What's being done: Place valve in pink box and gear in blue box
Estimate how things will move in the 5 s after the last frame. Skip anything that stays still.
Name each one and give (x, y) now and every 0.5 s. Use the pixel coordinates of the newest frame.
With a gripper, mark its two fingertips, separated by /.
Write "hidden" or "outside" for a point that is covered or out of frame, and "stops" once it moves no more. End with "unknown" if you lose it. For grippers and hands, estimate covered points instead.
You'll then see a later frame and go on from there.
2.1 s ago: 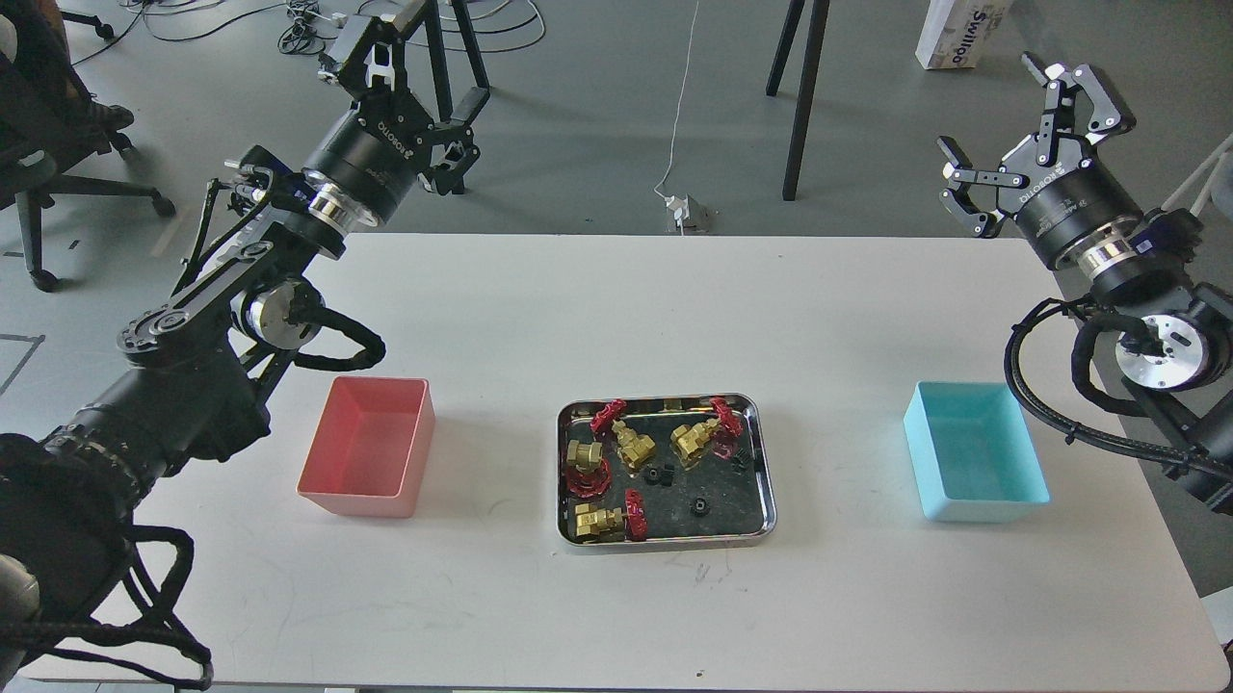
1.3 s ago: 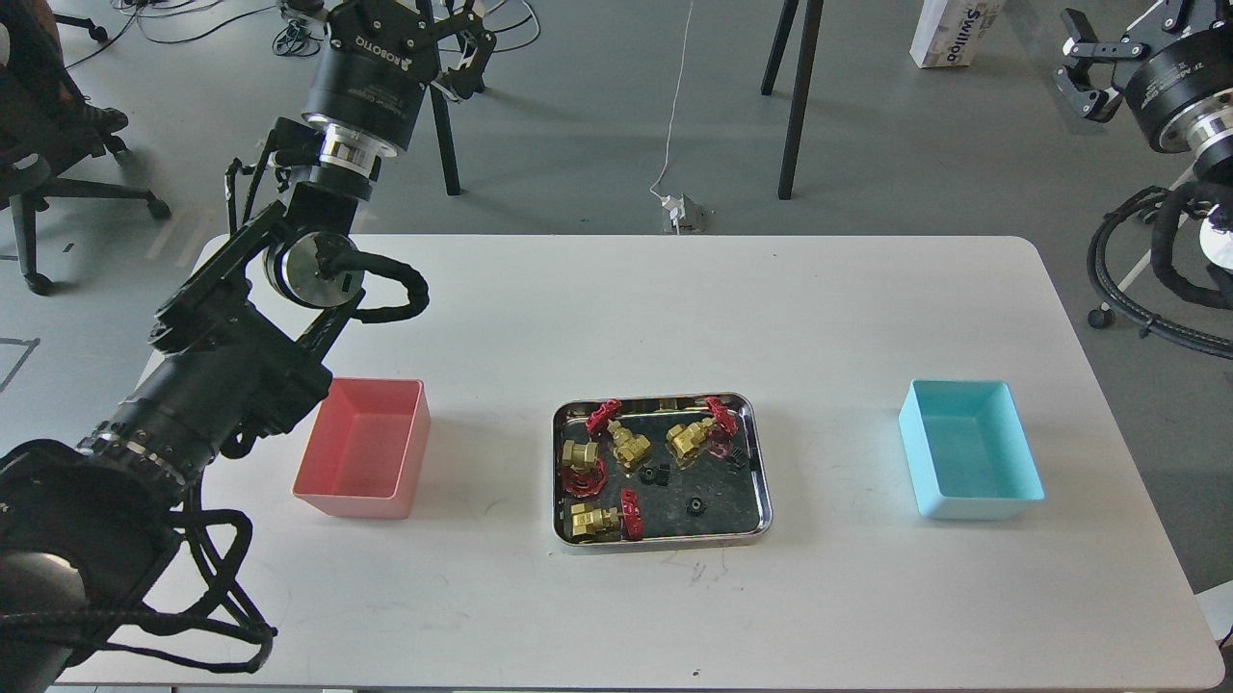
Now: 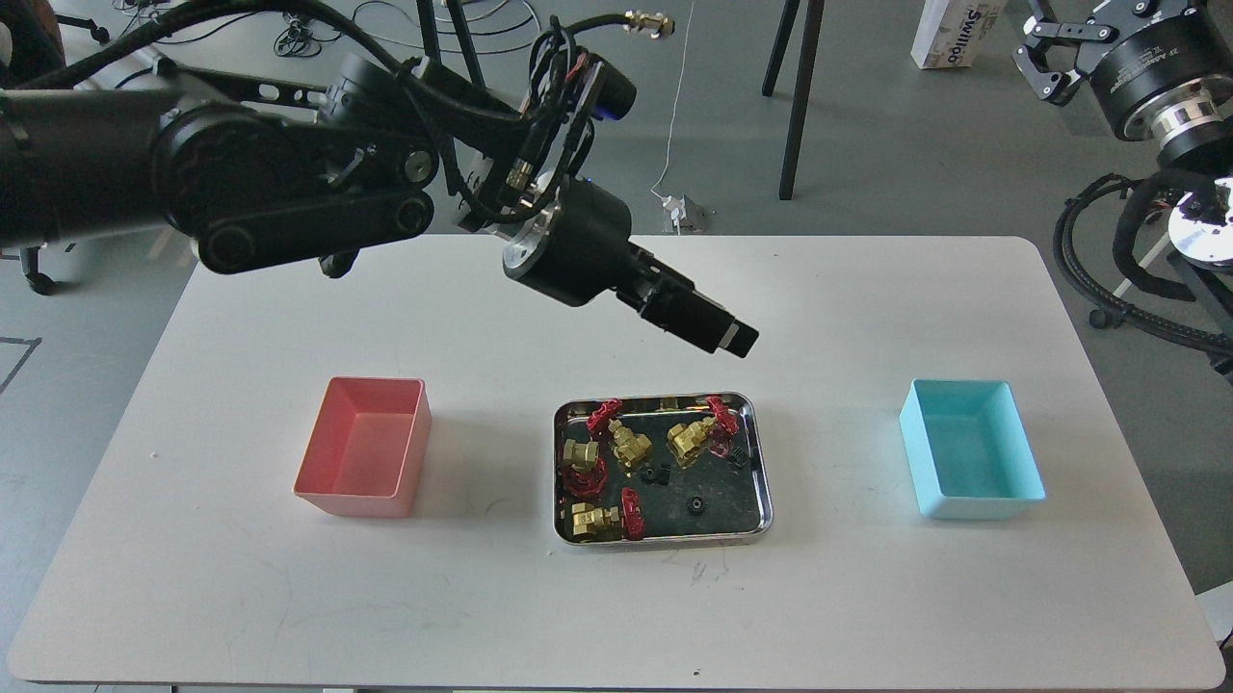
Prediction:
brass valve with red handwheel: (584, 468) (584, 468) (584, 468) (586, 468) (586, 470) (586, 470) (586, 470) (588, 470) (591, 464) (532, 435) (446, 396)
robot's left gripper: (778, 312)/(713, 282) (540, 488)/(499, 440) (539, 480)/(499, 433) (570, 479)/(534, 434) (604, 479)/(572, 434) (602, 488)/(573, 446) (589, 484)/(567, 450) (587, 480)/(572, 455) (588, 471)/(580, 458) (596, 461)/(591, 452) (559, 346)/(553, 338)
robot's right gripper: outside outside outside outside outside/(964, 16) outside/(964, 24) outside/(963, 33) outside/(961, 40) outside/(960, 45) outside/(963, 44) outside

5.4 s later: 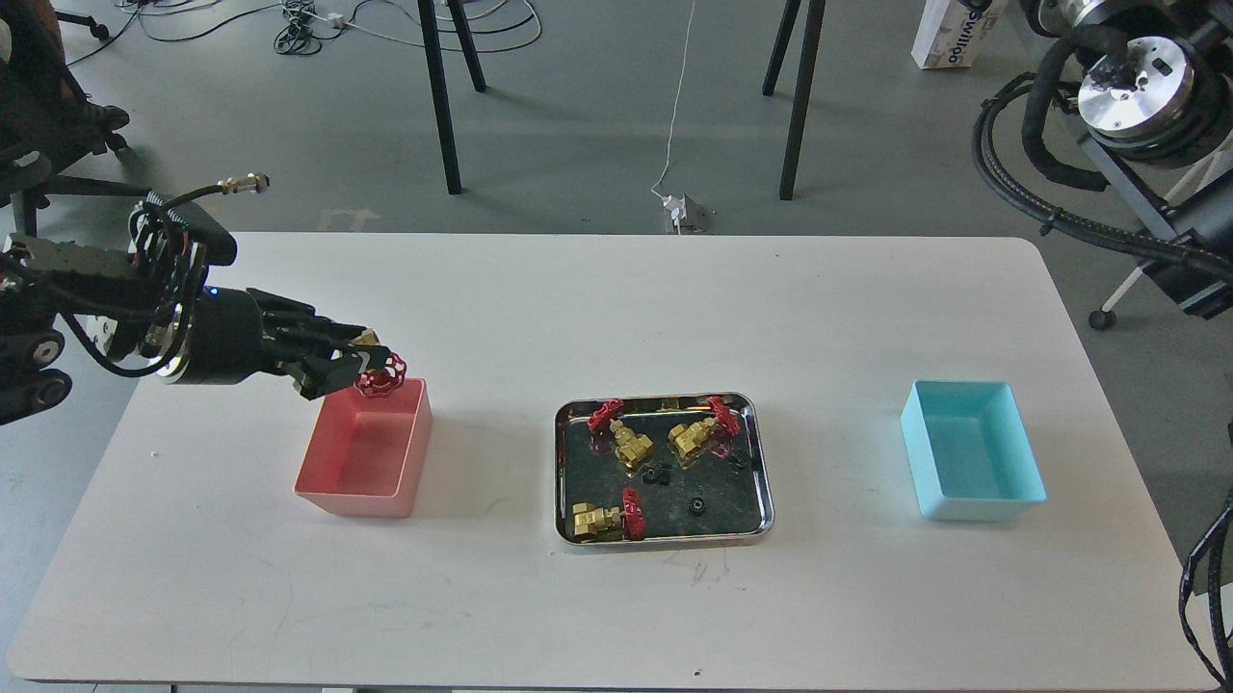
brass valve with red handwheel: (374, 364) (353, 420) (367, 433) (378, 442) stops
robot's left gripper: (388, 352)/(381, 346) (349, 421)/(342, 414) (363, 437)/(356, 430) (381, 452)/(366, 437) (383, 458)/(361, 436) (413, 389)/(374, 367) (544, 80)/(553, 144) outside/(599, 70) (556, 25)/(618, 104) (556, 33)/(617, 110) (556, 40)/(617, 118)
robot's right gripper: outside outside outside outside outside outside (778, 96)/(826, 144) (698, 474)/(751, 430) (695, 485)/(729, 453) (697, 481)/(732, 450) (686, 487)/(722, 459)

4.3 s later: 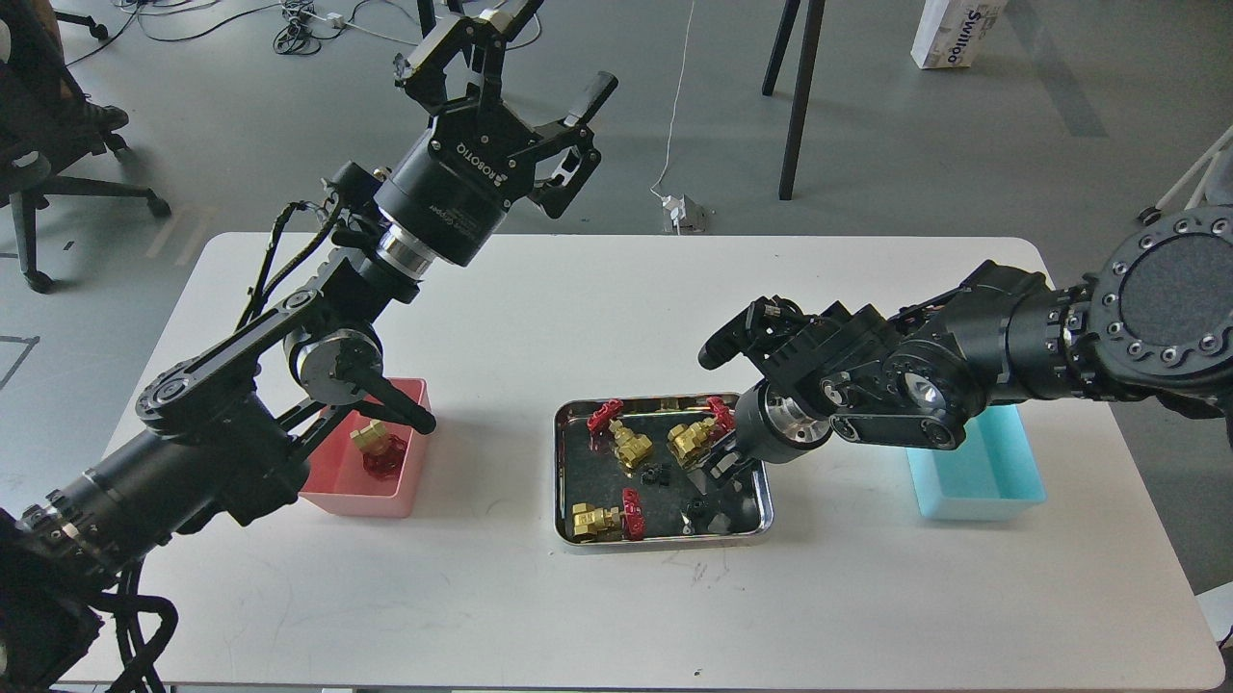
robot's left gripper: (556, 31)/(618, 109) (556, 39)/(617, 116) (556, 49)/(617, 127) (555, 53)/(616, 131) (556, 63)/(617, 141) (559, 68)/(620, 145) (564, 76)/(624, 152) stops
robot's right gripper: (697, 475)/(731, 445) (690, 486)/(726, 457) (689, 505)/(725, 477) (684, 508)/(718, 482) (685, 515)/(719, 490) (681, 504)/(712, 481) (677, 509)/(706, 487) (677, 506)/(705, 484) (678, 516)/(706, 492) stops

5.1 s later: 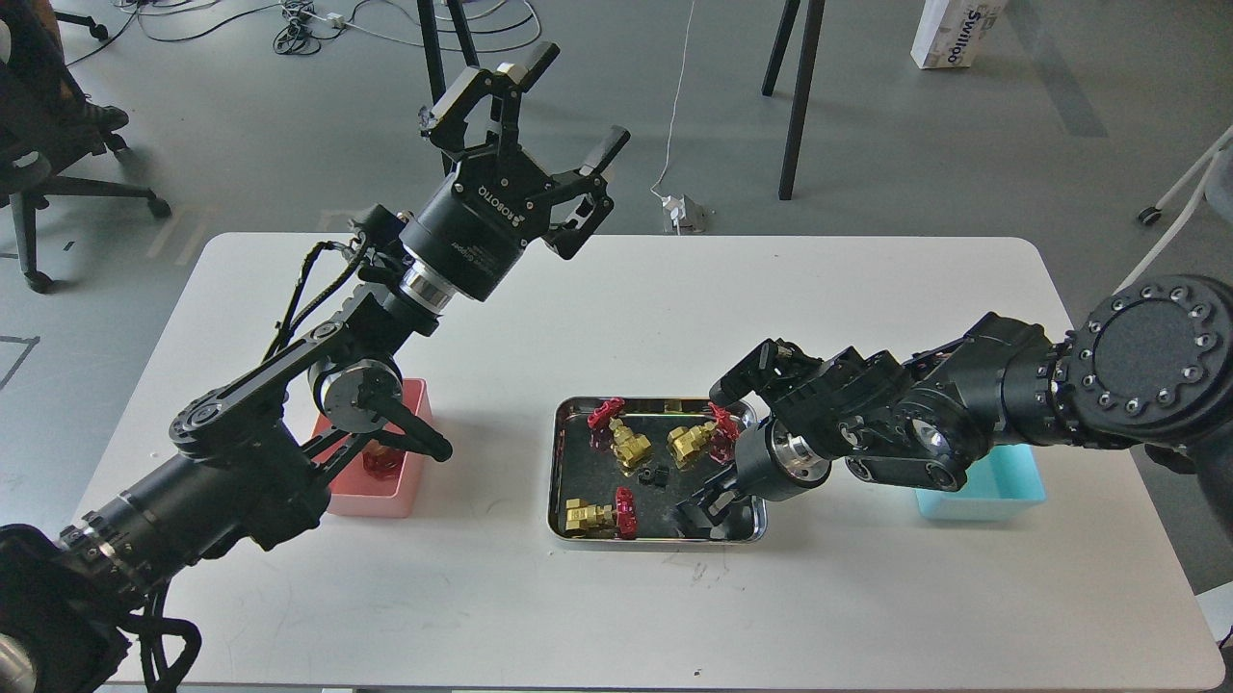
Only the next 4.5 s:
robot's left gripper: (568, 84)/(629, 160) (571, 89)/(631, 165) (573, 93)/(633, 168) (575, 95)/(634, 170) (576, 96)/(635, 171) (576, 96)/(634, 171) (576, 96)/(635, 171) (587, 102)/(646, 177) (606, 109)/(664, 184) (616, 115)/(671, 190)
robot's right gripper: (685, 511)/(707, 490) (683, 517)/(703, 497) (685, 515)/(702, 498) (685, 517)/(702, 500) (684, 516)/(700, 500) (687, 515)/(698, 503) (680, 505)/(690, 495) (723, 420)/(734, 412) (997, 392)/(1012, 388) (950, 417)/(990, 409)

